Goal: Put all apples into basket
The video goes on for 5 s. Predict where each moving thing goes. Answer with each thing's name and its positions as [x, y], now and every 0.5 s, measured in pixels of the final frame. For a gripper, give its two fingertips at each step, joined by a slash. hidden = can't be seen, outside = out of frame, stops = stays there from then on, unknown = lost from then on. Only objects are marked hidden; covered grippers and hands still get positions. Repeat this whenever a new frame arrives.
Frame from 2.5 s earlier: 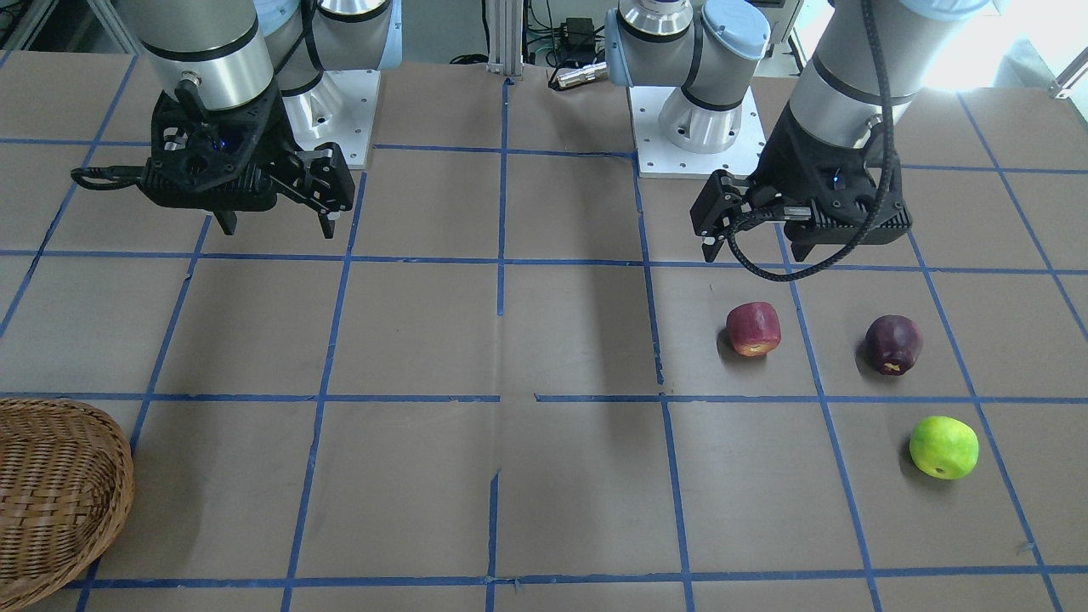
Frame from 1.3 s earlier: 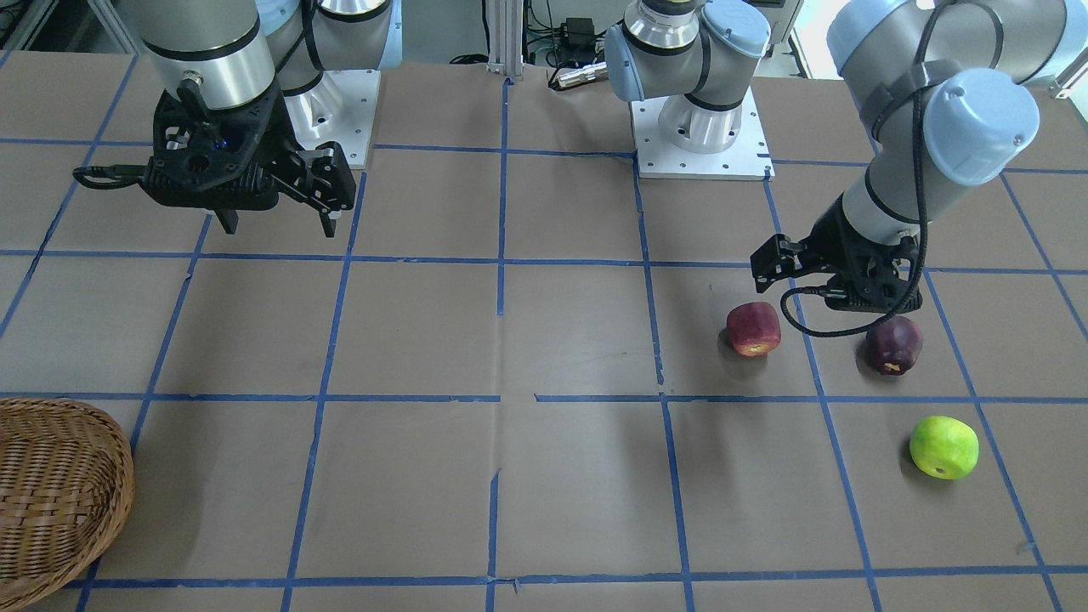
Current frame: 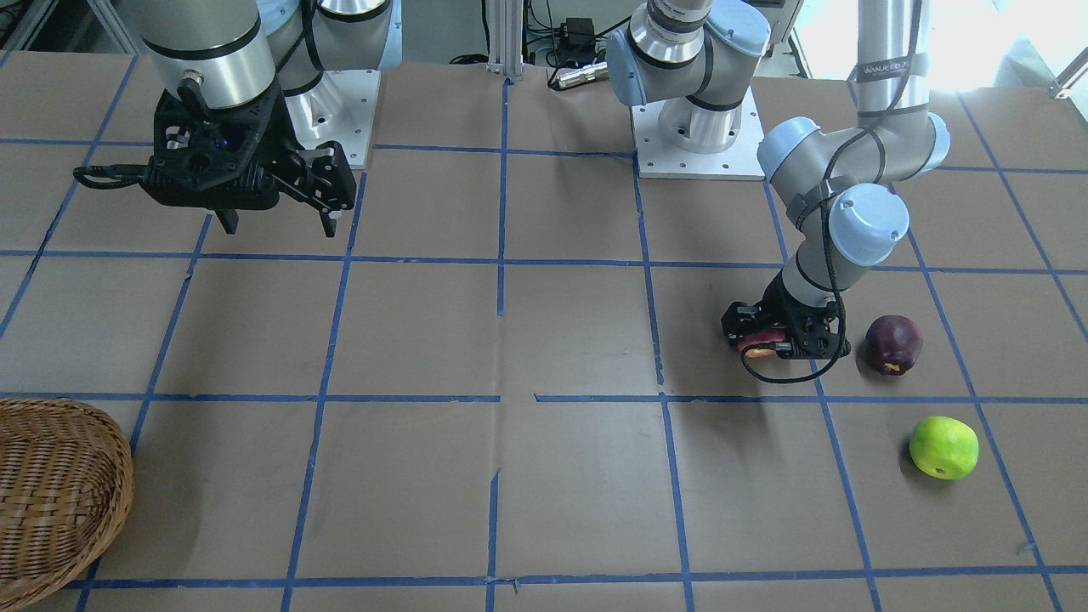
red apple: [756, 333] [681, 348] [606, 362] [539, 374] [511, 373] [496, 372] stops
robot's left gripper: [780, 340]/[731, 341] [757, 359]/[710, 360] [635, 373]/[585, 370] [562, 381]/[514, 377] [530, 376]/[478, 373] [536, 372]/[476, 365] [655, 359]/[591, 355] [838, 340]/[771, 335] [932, 326]/[872, 317] [929, 330]/[875, 321] [915, 343]/[871, 335]
robot's right gripper: [329, 230]/[239, 227] [329, 230]/[239, 227] [329, 231]/[239, 228] [329, 231]/[239, 228] [329, 232]/[239, 229] [329, 230]/[239, 227] [359, 252]/[273, 249] [469, 333]/[395, 334] [522, 362]/[457, 366] [519, 369]/[458, 373] [518, 371]/[460, 377]

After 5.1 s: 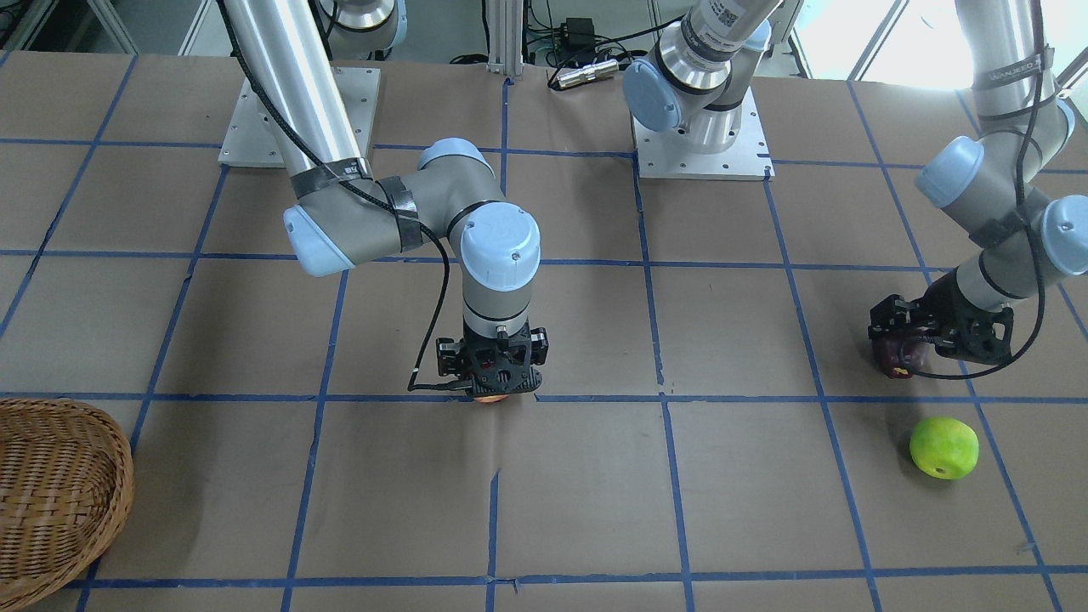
red apple: [493, 374] [284, 406] [76, 437] hidden hidden hidden [2, 457] hidden hidden hidden hidden
dark purple-red apple: [896, 347] [802, 350] [709, 353] [597, 354] [480, 355] [452, 355] [452, 355] [452, 355] [452, 355] hidden hidden
robot's left gripper: [916, 343]/[872, 335] [905, 329]/[858, 323] [758, 334]/[707, 330] [558, 329]/[507, 329] [482, 341]/[432, 341] [494, 353]/[432, 351] [618, 371]/[548, 367] [828, 388]/[760, 370] [942, 427]/[875, 397] [989, 442]/[922, 413] [985, 463]/[920, 436]
robot's right gripper: [516, 372]/[460, 377] [425, 404]/[364, 402] [119, 434]/[51, 425] outside outside outside outside [30, 481]/outside [243, 463]/[162, 496] [429, 409]/[353, 421] [487, 371]/[418, 374]

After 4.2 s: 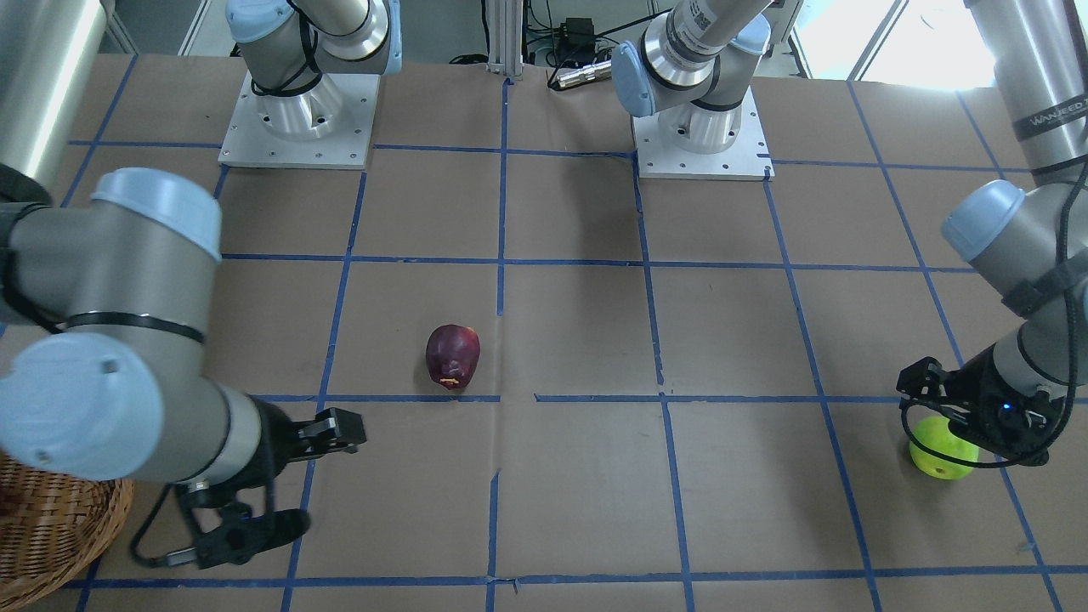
dark purple-red apple: [452, 355] hidden hidden hidden hidden hidden [303, 413] [117, 472] [49, 496] [41, 504] [34, 510]
green apple: [944, 447] [948, 450] [953, 452] [943, 449] [864, 423] [785, 396] [682, 376] [536, 368] [476, 364] [462, 361] [448, 359]
robot's left gripper: [972, 434]/[905, 405] [988, 452]/[923, 423] [983, 468]/[919, 442] [984, 458]/[926, 437] [926, 418]/[870, 399] [838, 389]/[781, 376] [702, 375]/[644, 371] [547, 358]/[492, 365] [479, 355]/[426, 364] [508, 369]/[446, 379] [642, 367]/[572, 369]
robot's right gripper: [348, 442]/[268, 466] [461, 388]/[388, 394] [494, 368]/[427, 370] [483, 365]/[421, 367] [477, 355]/[420, 357] [464, 356]/[413, 360] [337, 390]/[276, 401] [151, 445]/[79, 467] [51, 472]/outside [39, 468]/outside [143, 443]/[57, 471]

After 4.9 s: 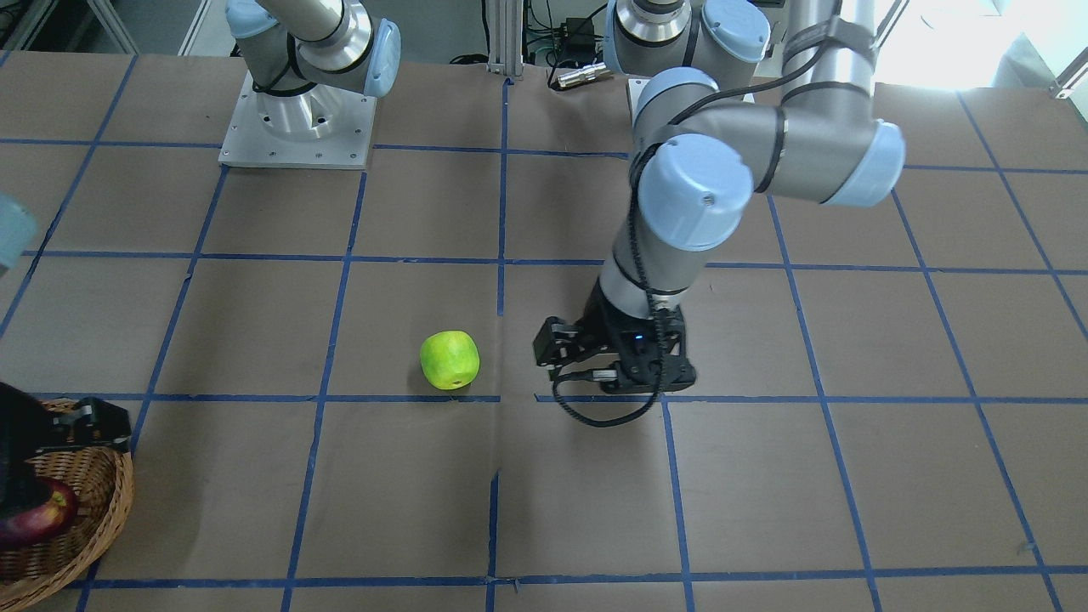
green apple: [449, 359] [445, 360] [441, 361] [439, 362] [411, 375] [367, 396] [265, 428] [59, 478] hidden hidden [2, 473]
robot's left gripper: [620, 372]/[551, 376] [770, 315]/[691, 309] [773, 280]/[693, 274] [774, 279]/[695, 274] [777, 274]/[697, 269] [780, 268]/[698, 263] [771, 279]/[691, 273] [777, 261]/[695, 256] [781, 245]/[696, 240] [784, 237]/[698, 233] [788, 236]/[701, 233]
robot's right gripper: [118, 447]/[31, 477] [347, 406]/[268, 418] [458, 379]/[390, 382] [480, 370]/[417, 377] [460, 362]/[400, 371] [441, 370]/[386, 381] [304, 417]/[232, 427] [119, 461]/[35, 481] [0, 476]/outside [3, 477]/outside outside

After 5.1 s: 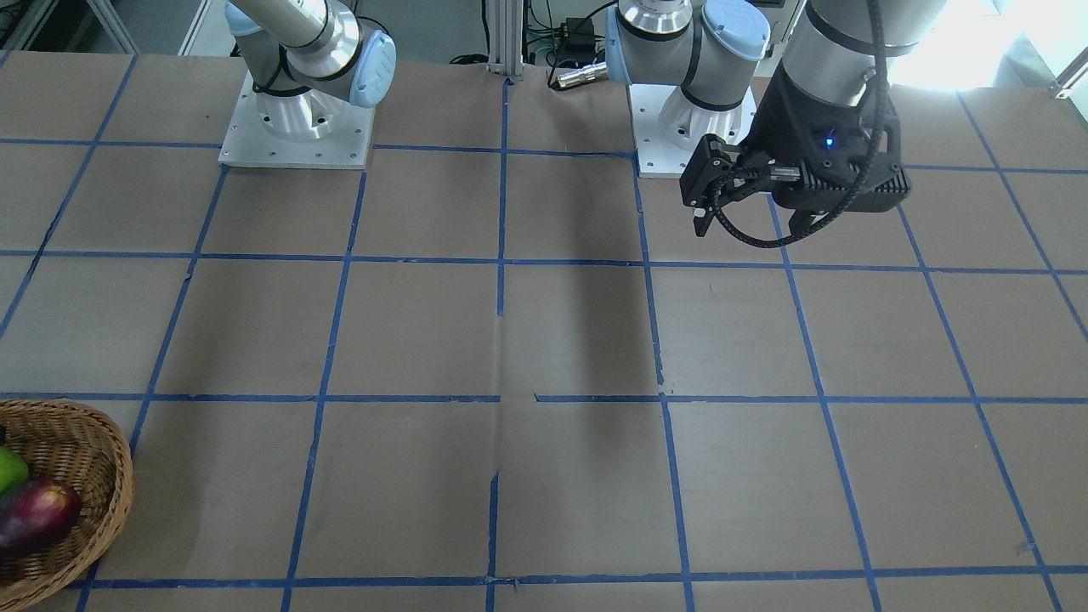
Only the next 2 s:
robot's left gripper: [788, 234]/[701, 232] [787, 223]/[700, 221] [786, 218]/[700, 216] [787, 201]/[700, 198] [788, 212]/[701, 209]
robot's right gripper: outside [115, 369]/[16, 388] [323, 304]/[228, 307] [361, 225]/[271, 225] [325, 214]/[233, 213]

